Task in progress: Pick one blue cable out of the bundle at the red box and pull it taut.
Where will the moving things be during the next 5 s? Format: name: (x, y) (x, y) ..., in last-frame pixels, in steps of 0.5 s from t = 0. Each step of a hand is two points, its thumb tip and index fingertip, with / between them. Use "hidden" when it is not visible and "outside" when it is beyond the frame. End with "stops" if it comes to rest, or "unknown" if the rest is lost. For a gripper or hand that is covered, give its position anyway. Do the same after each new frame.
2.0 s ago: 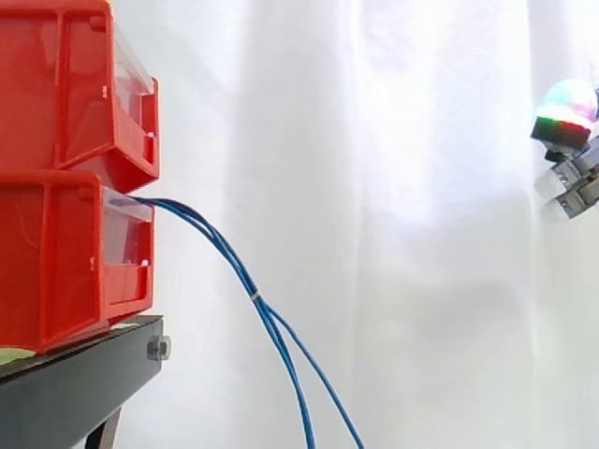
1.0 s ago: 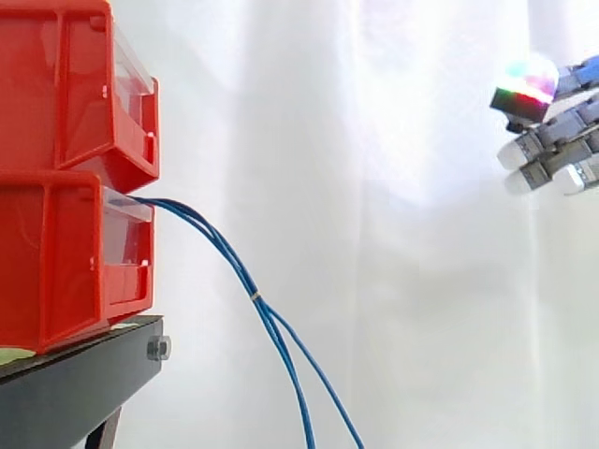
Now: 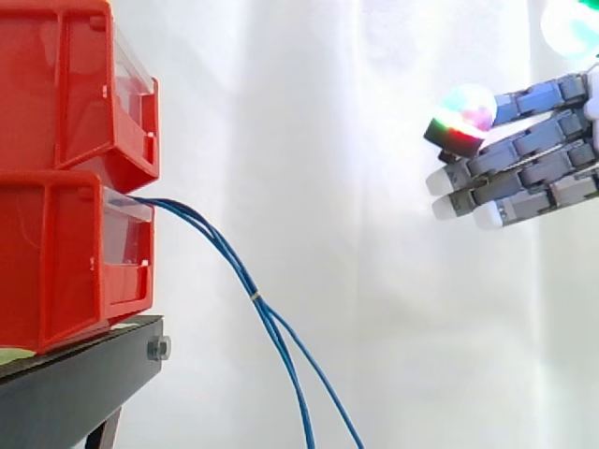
blue cable bundle: (256, 296) (256, 296) (256, 296) (256, 296) (247, 298) (255, 296) (268, 293) (272, 287) (274, 287) (294, 282) (294, 275)
five-fingered robot hand: (556, 31)/(453, 105) (511, 97)/(398, 171) (466, 163)/(343, 238) (402, 199)/(279, 274) (366, 258)/(242, 331) (348, 283)/(243, 344) (333, 298)/(253, 345) (308, 298)/(255, 315) (307, 297)/(256, 313) (311, 283)/(280, 301) (309, 277)/(279, 293)

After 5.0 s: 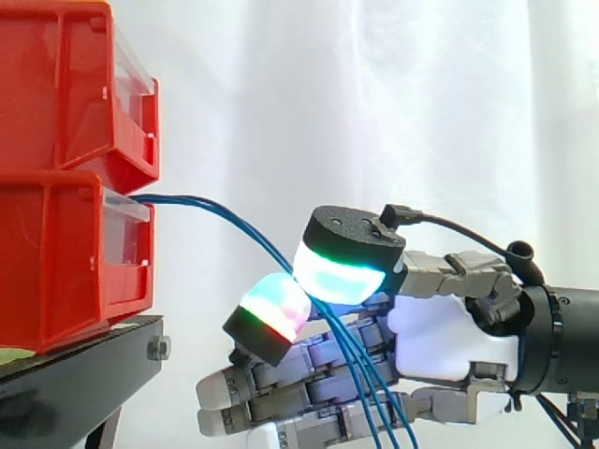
blue cable bundle: (294, 275) (305, 260) (328, 219) (333, 208) (337, 200) stops
five-fingered robot hand: (309, 277)/(279, 293) (315, 258)/(288, 276) (339, 214)/(315, 235) (342, 203)/(321, 223) (345, 194)/(325, 214) (346, 194)/(325, 214) (344, 190)/(324, 209) (346, 193)/(324, 211) stops

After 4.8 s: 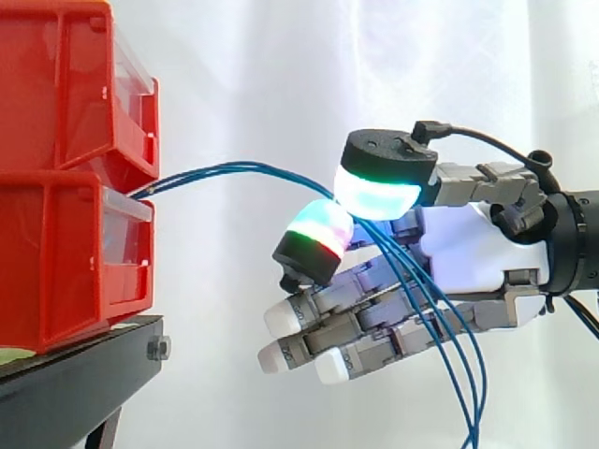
robot's hand: (346, 248) (356, 245) (366, 242) (378, 241) (383, 239) (388, 233) (382, 238) (369, 239) stops

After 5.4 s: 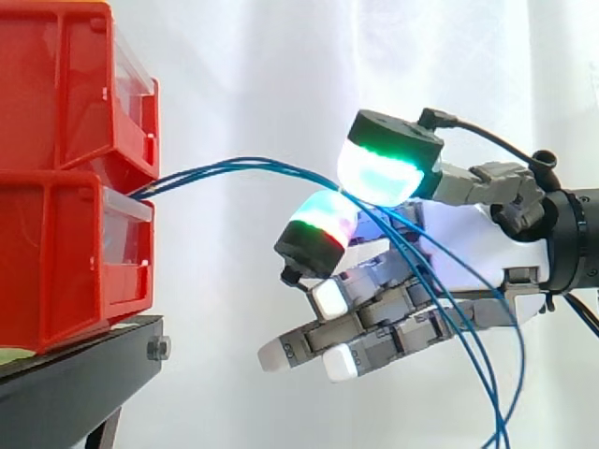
blue cable bundle: (343, 193) (347, 194) (342, 192) (342, 192) (342, 191) (344, 192) (344, 192) (344, 191) (344, 191) (344, 193) (356, 192)
five-fingered robot hand: (351, 179)/(329, 206) (349, 172)/(329, 206) (346, 183)/(329, 206) (347, 184)/(329, 206) (346, 182)/(330, 205) (346, 183)/(332, 206) (347, 183)/(332, 206) (347, 181)/(332, 205) (347, 181)/(331, 205) (350, 185)/(332, 207) (369, 211)/(337, 203)

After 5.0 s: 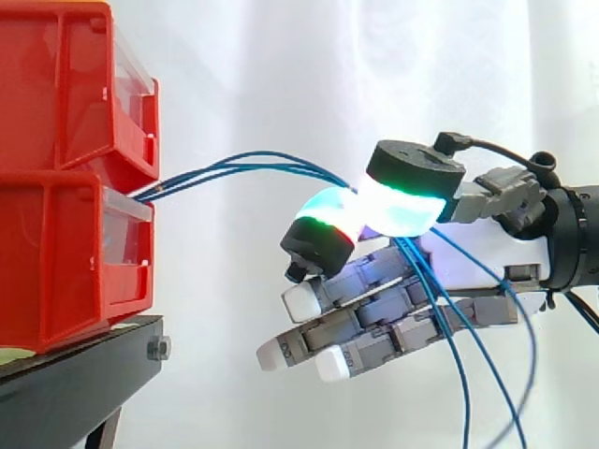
blue cable bundle: (356, 192) (358, 191) (358, 192) (358, 194) (360, 195) (361, 195) (364, 202) (361, 201) (358, 198) stops
five-fingered robot hand: (369, 211)/(337, 203) (365, 185)/(338, 202) (357, 174)/(339, 203) (347, 172)/(341, 205) (345, 172)/(342, 206) (344, 171)/(342, 206) (348, 179)/(342, 211) (352, 182)/(342, 211) (357, 184)/(342, 210) (353, 177)/(343, 207) (352, 175)/(343, 206)

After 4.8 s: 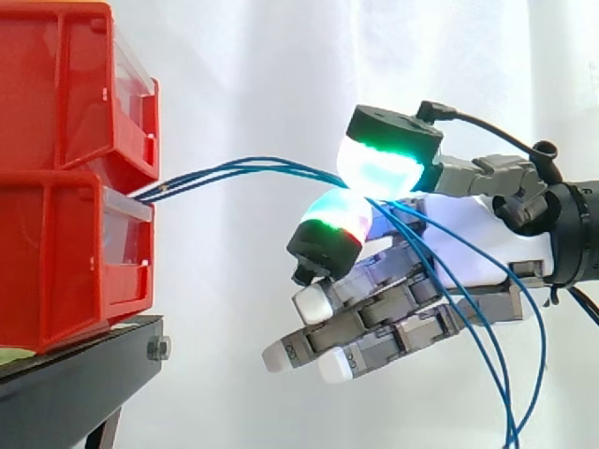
robot's hand: (360, 234) (358, 238) (359, 240) (357, 231) (358, 233) (355, 235) (351, 236) (356, 225) (358, 233) (348, 235) (350, 234)

